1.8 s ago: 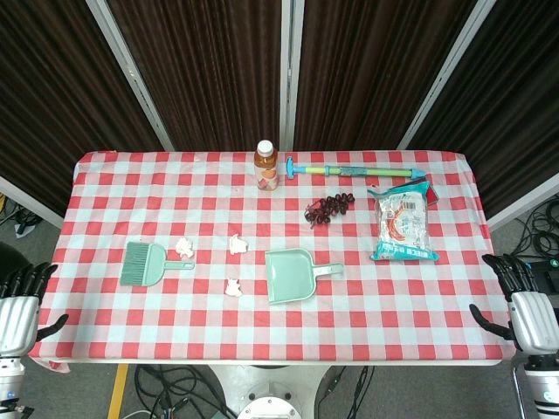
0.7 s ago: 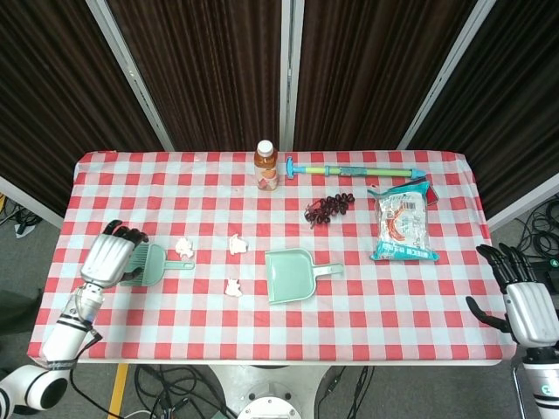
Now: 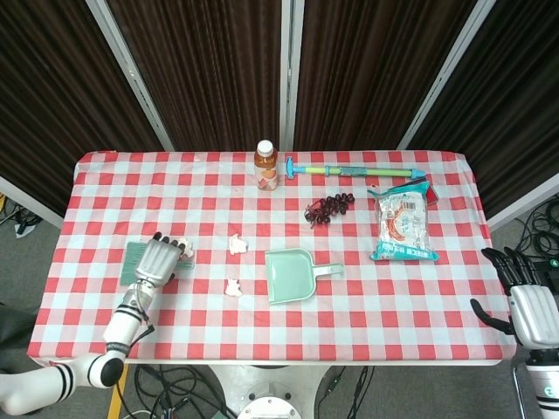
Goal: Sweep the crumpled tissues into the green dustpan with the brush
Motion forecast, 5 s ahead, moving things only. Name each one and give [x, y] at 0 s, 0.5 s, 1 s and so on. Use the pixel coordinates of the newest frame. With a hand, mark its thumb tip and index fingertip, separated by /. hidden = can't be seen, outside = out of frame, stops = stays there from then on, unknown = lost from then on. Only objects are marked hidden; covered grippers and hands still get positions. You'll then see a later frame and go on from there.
green hand brush: [149, 264] [149, 264] [149, 264] [150, 265] [152, 262] [148, 269] [146, 273] [147, 272] [150, 268] [156, 259] [169, 250]
green dustpan: [294, 275] [294, 275] [294, 275] [294, 275] [294, 275] [294, 275] [294, 275] [294, 275] [292, 270] [290, 261] [286, 256]
left robot hand: [174, 276]/[184, 247] [177, 273]/[187, 249] [176, 272]/[186, 250] [176, 271]/[186, 251] [176, 267]/[181, 251] [170, 270]/[173, 254] [167, 273]/[169, 257] [167, 271]/[169, 256] [168, 265]/[169, 250] [174, 255]/[175, 239] [188, 245]/[189, 230]
right robot hand: [472, 300]/[482, 251] [474, 300]/[485, 251] [474, 301]/[486, 252] [473, 301]/[484, 252] [452, 295]/[449, 252] [379, 286]/[370, 256] [338, 280]/[326, 257] [331, 278]/[321, 257] [328, 273]/[318, 253] [324, 265]/[315, 244] [319, 258]/[309, 237]

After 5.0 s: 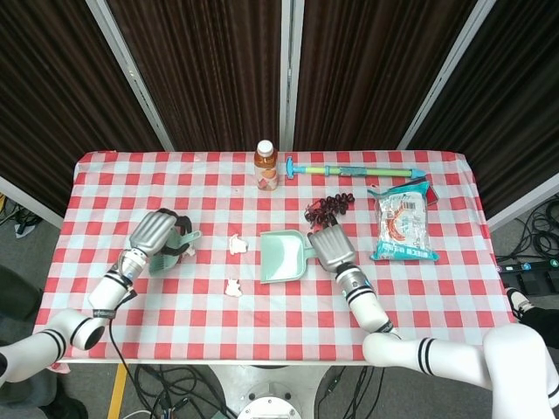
green hand brush: [169, 250] [200, 250] [231, 256] [245, 259] [223, 270] [228, 279] [239, 280] [248, 276] [245, 266] [226, 258] [199, 252]
green dustpan: [286, 256] [275, 256] [266, 256] [266, 257] [277, 261] [281, 275] [269, 284] [256, 287] stops
crumpled white tissue: [186, 247] hidden hidden [259, 266] [268, 272] [273, 287] [265, 295] [260, 296] [263, 288] [266, 291] [266, 292]
crumpled white tissue: [238, 244] [238, 244] hidden [274, 258] [285, 262] [290, 274] [278, 281] [266, 282] [264, 273] stops
crumpled white tissue: [233, 288] [233, 288] [233, 288] [242, 294] [248, 299] stops
left robot hand: [188, 245]/[189, 230] [216, 246]/[218, 232] [246, 251]/[247, 237] [256, 252]/[257, 239] [233, 264]/[233, 251] [241, 275]/[239, 262] [252, 275]/[249, 262] [263, 268]/[260, 256] [259, 259]/[256, 246] [239, 252]/[236, 239] [214, 246]/[218, 230]
right robot hand: [319, 258]/[309, 237] [306, 258]/[297, 238] [298, 257]/[290, 237] [298, 257]/[289, 239] [310, 262]/[299, 241] [313, 271]/[301, 253] [301, 279]/[289, 260] [289, 283]/[278, 262] [289, 278]/[279, 258] [293, 286]/[279, 255] [316, 274]/[302, 238]

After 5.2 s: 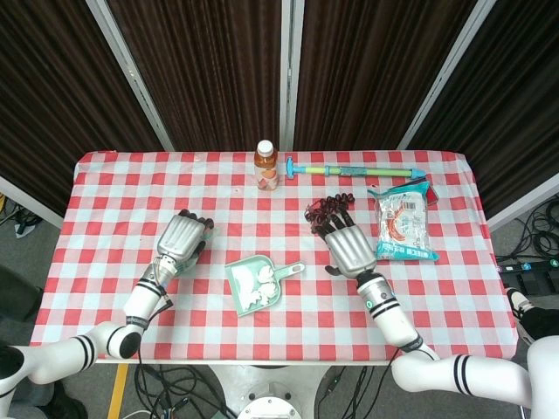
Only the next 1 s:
left robot hand: [204, 244]/[211, 226] [178, 242]/[184, 203] [90, 275]/[86, 233]
right robot hand: [327, 268]/[314, 230] [375, 260]/[364, 220] [443, 284]/[450, 228]

